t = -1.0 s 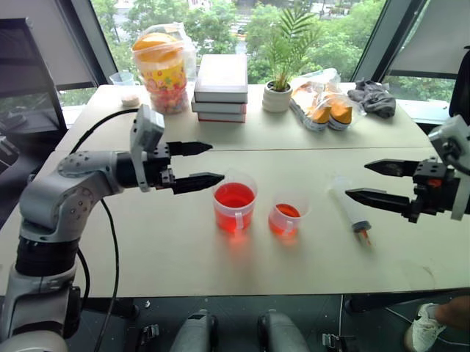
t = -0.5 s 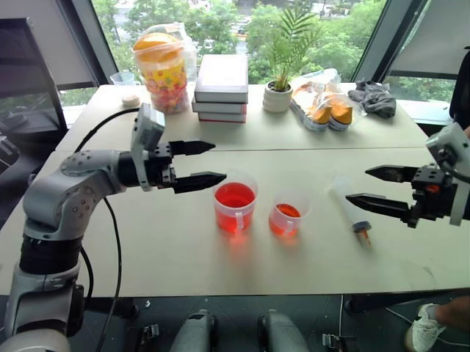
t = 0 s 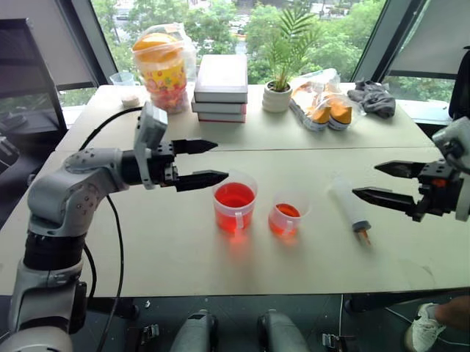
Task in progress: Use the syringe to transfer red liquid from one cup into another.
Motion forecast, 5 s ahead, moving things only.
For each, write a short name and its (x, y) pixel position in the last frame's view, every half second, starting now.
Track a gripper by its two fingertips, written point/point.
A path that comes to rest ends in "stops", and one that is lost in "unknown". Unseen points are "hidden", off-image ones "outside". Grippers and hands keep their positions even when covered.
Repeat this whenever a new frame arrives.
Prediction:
large clear syringe with orange tip: (350, 206) (350, 206) (350, 206) (357, 171) (283, 69) (238, 161) (236, 166) (236, 166) (237, 160) (236, 157) (236, 155)
left gripper: (218, 144)/(229, 175) (229, 144)/(238, 175) (225, 147)/(236, 177) (224, 139)/(235, 169) (221, 123)/(229, 155) (220, 111)/(228, 144) (234, 117)/(244, 147) (243, 130)/(244, 135) (242, 118)/(243, 123) (240, 111)/(242, 116) (241, 108)/(242, 113)
right gripper: (374, 167)/(352, 191) (347, 191)/(342, 194) (336, 205)/(330, 209) (348, 170)/(341, 175) (294, 65)/(262, 76) (243, 157)/(225, 170) (242, 161)/(222, 175) (242, 162)/(224, 176) (243, 155)/(225, 169) stops

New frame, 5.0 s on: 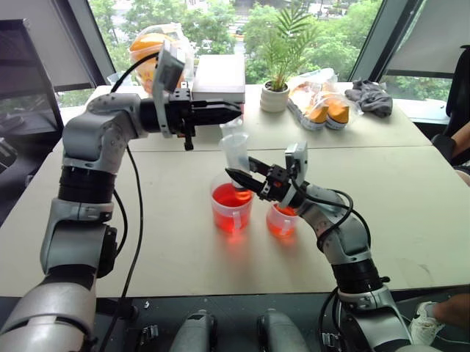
large clear syringe with orange tip: (236, 155) (232, 152) (262, 149) (293, 146) (299, 151) (296, 154) (293, 159) (294, 159) (309, 163) (329, 183) (349, 204)
left gripper: (241, 108)/(242, 113) (217, 89)/(228, 117) (237, 91)/(246, 121) (256, 94)/(264, 125) (286, 90)/(293, 114) (308, 99)/(311, 110) (313, 109)/(314, 115) (296, 109)/(301, 123) (269, 107)/(278, 134) (248, 125)/(258, 153) (228, 142)/(237, 171)
right gripper: (243, 155)/(225, 169) (239, 152)/(219, 166) (269, 150)/(247, 162) (299, 148)/(275, 157) (306, 152)/(281, 161) (303, 157)/(279, 167) (299, 158)/(275, 169) (302, 155)/(277, 166) (314, 158)/(291, 167) (327, 177)/(312, 185) (340, 197)/(333, 202)

